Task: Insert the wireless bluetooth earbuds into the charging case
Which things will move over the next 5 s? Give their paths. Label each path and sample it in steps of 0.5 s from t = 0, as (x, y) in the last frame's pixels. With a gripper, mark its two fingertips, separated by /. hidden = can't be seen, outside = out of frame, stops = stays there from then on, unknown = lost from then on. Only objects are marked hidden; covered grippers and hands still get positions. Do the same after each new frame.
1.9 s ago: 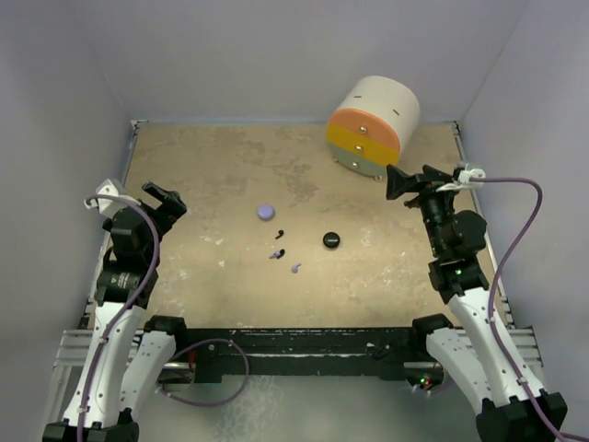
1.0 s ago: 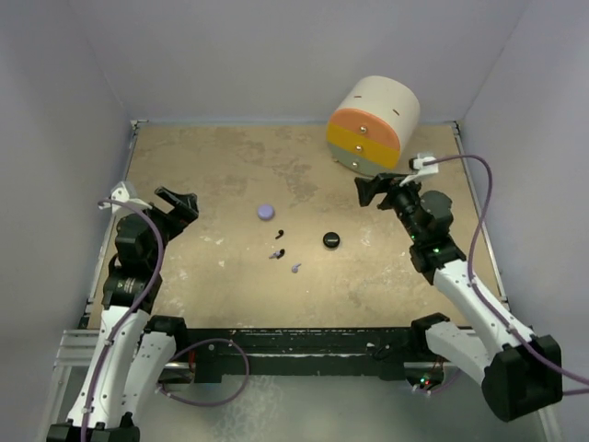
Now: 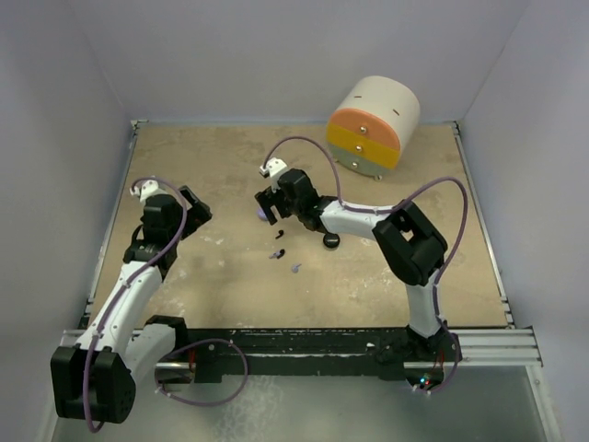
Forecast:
robot's left gripper: (182, 224)/(207, 207) (185, 222)/(210, 205) (186, 222)/(211, 206) (187, 222)/(212, 206) (207, 222)/(227, 208) (227, 210)/(234, 205) (240, 209)/(247, 204) (251, 212)/(257, 209) stops
robot's right gripper: (265, 211)/(286, 194) (259, 221)/(278, 203) (259, 222)/(272, 207) (260, 219)/(269, 209) (267, 223)/(277, 211) (261, 217)/(269, 204) (260, 221)/(268, 208) (258, 221)/(266, 208) (257, 221)/(265, 208) (257, 222)/(265, 208) (259, 221)/(273, 198)

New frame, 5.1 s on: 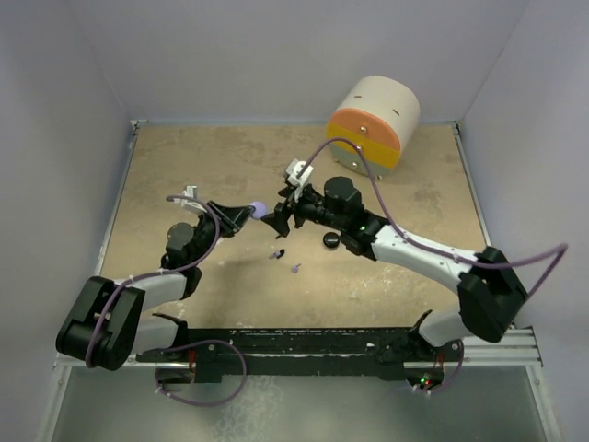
purple earbud charging case: (259, 210) (256, 218) (255, 222) (258, 225) (256, 219) (252, 219) (249, 222) stops
robot's left gripper: (251, 208)/(253, 207) (249, 214)/(251, 213) (247, 220)/(249, 219) (251, 222)/(253, 221) (252, 214)/(254, 212) (247, 214)/(249, 213) (243, 216)/(245, 214) (243, 222)/(245, 220) stops
robot's right gripper: (262, 217)/(278, 193) (288, 214)/(312, 200) (281, 217)/(306, 206) (266, 215)/(289, 202) (264, 227)/(286, 215) (268, 234)/(291, 224) (278, 263)/(298, 256) (284, 276)/(300, 272) (289, 276)/(303, 273) (288, 273)/(300, 270) (288, 268)/(298, 267)

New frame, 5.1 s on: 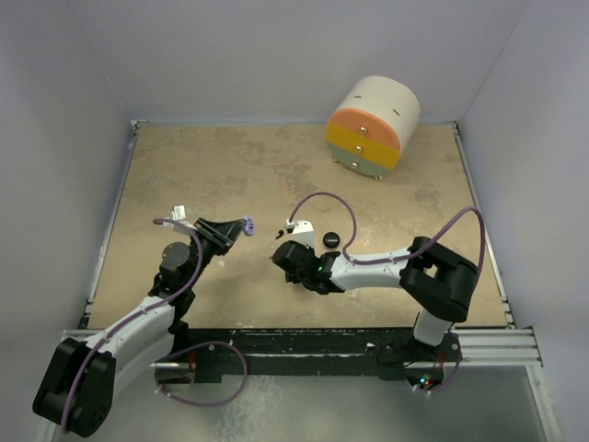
purple earbud charging case: (248, 226) (248, 226) (250, 224) (257, 217) (267, 211) (270, 208) (273, 207) (273, 212) (274, 216) (279, 215) (283, 210)
purple earbud: hidden hidden hidden hidden (298, 195) (298, 202) hidden hidden (297, 211) stops
robot's left gripper: (242, 222)/(244, 220) (242, 223)/(244, 221) (244, 225)/(245, 223) (253, 209)/(254, 208) (261, 206)/(263, 204) (265, 203)/(266, 202) (269, 203)/(270, 202) (269, 209)/(269, 208) (268, 212)/(269, 210) (274, 211)/(274, 210) (277, 206)/(278, 205)
robot's right gripper: (289, 268)/(298, 266) (290, 267)/(297, 266) (294, 264)/(297, 263) (302, 196)/(306, 196) (296, 199)/(298, 198) (296, 204)/(297, 203) (294, 204)/(295, 203) (293, 203)/(294, 204) (296, 206)/(296, 207) (300, 206)/(300, 208) (303, 206)/(302, 208)

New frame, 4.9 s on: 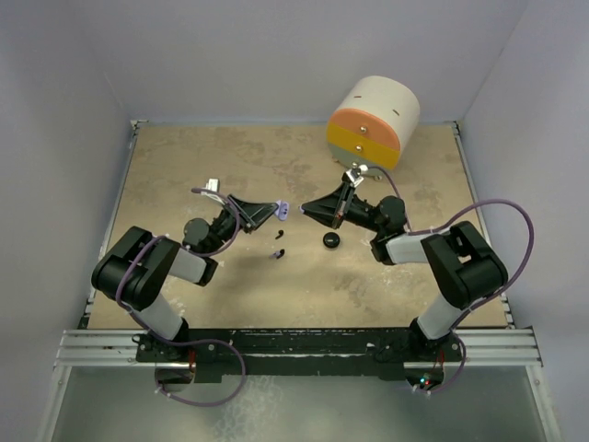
purple earbud charging case: (283, 210) (286, 211) (289, 213) (292, 216) stops
purple earbud: (301, 210) (300, 214) (300, 218) stops
robot's left gripper: (277, 206)/(277, 205) (281, 209)/(281, 207) (284, 209)/(284, 207) (286, 212)/(286, 210) stops
robot's right gripper: (302, 206)/(302, 208) (302, 209)/(301, 212) (301, 213)/(300, 216) (300, 215)/(300, 218) (300, 216)/(300, 218) (300, 219)/(300, 221) stops

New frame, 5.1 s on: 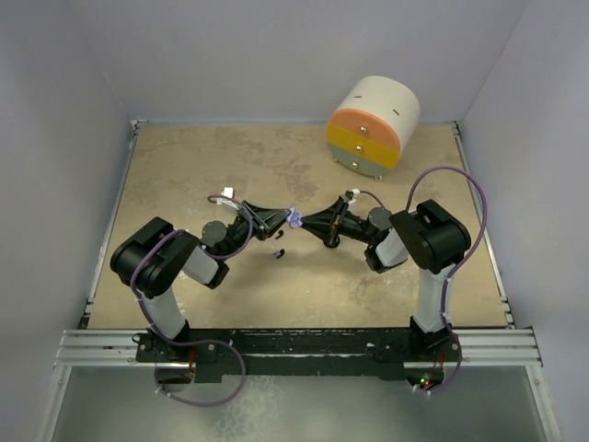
purple earbud charging case: (294, 218) (294, 218) (294, 218) (294, 218) (293, 220) (291, 228) (290, 231) (291, 228) stops
robot's left gripper: (290, 213)/(290, 210) (289, 213)/(289, 210) (290, 214)/(290, 212) (290, 214)/(290, 212) (290, 215)/(290, 213) (287, 224)/(287, 222) (285, 226)/(286, 223) (286, 223)/(286, 220) stops

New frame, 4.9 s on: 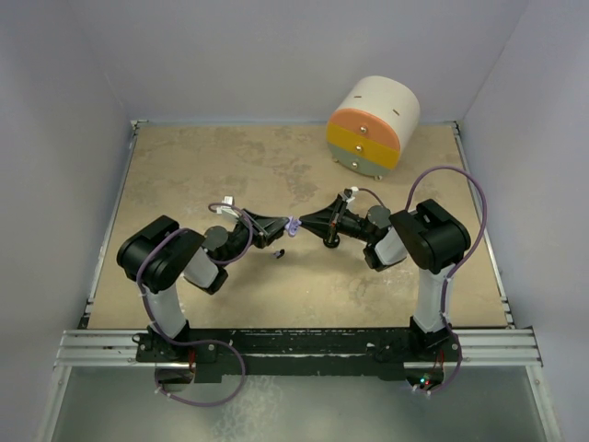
purple earbud charging case: (292, 227) (291, 225) (291, 224) (291, 225) (291, 225) (291, 223) (290, 216) (288, 213) (283, 213) (240, 210) (216, 215)
purple earbud: (297, 223) (297, 223) (297, 223) (297, 223) (297, 224) (296, 222) (289, 209) (284, 204) (280, 207) (237, 230) (236, 231)
robot's left gripper: (288, 221)/(288, 219) (286, 219)/(286, 217) (286, 219)/(286, 216) (286, 220)/(286, 217) (286, 220)/(286, 217) (287, 219)/(287, 217) (286, 215)/(286, 213) (281, 210)/(281, 207) (279, 208)/(278, 206) (233, 207)/(232, 205) (209, 213)/(209, 210)
robot's right gripper: (300, 219)/(299, 222) (300, 220)/(299, 223) (300, 220)/(299, 223) (300, 220)/(299, 223) (300, 220)/(299, 223) (300, 222)/(300, 224) (301, 220)/(300, 231) (305, 219)/(303, 228) (305, 215)/(304, 223) (287, 170)/(295, 173) (251, 209)/(263, 208)

